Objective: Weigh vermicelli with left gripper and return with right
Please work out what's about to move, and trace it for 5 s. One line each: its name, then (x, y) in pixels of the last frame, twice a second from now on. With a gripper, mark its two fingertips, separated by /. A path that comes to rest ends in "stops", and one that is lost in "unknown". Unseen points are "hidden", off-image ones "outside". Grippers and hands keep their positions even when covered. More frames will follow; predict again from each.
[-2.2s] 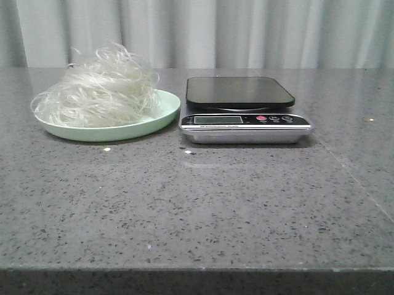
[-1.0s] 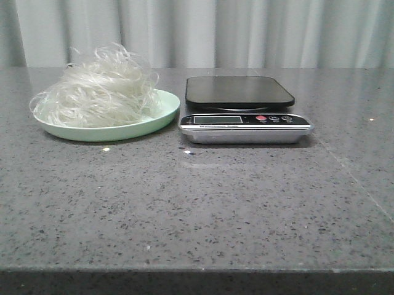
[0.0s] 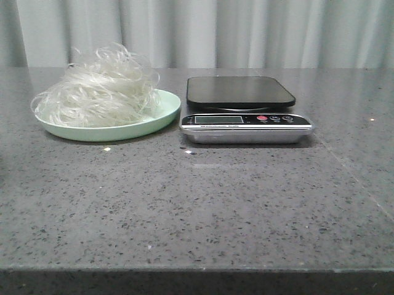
white vermicelli bundle: (100, 91) (100, 92) (100, 93) (103, 89) (183, 24) (221, 55) (225, 67) stops
left gripper: outside outside (64, 77)/(117, 80) (84, 67)/(112, 72) outside (203, 44)/(225, 44) outside outside outside outside outside

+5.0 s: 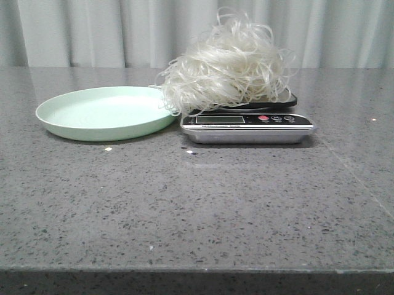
white vermicelli bundle: (225, 66) (225, 66) (225, 66) (225, 67) (224, 71) (206, 77) (162, 83) (118, 89) stops
right gripper: outside outside outside outside (218, 43)/(255, 39) (200, 56)/(228, 51) (149, 35)/(189, 36) (97, 14)/(149, 22) outside outside outside

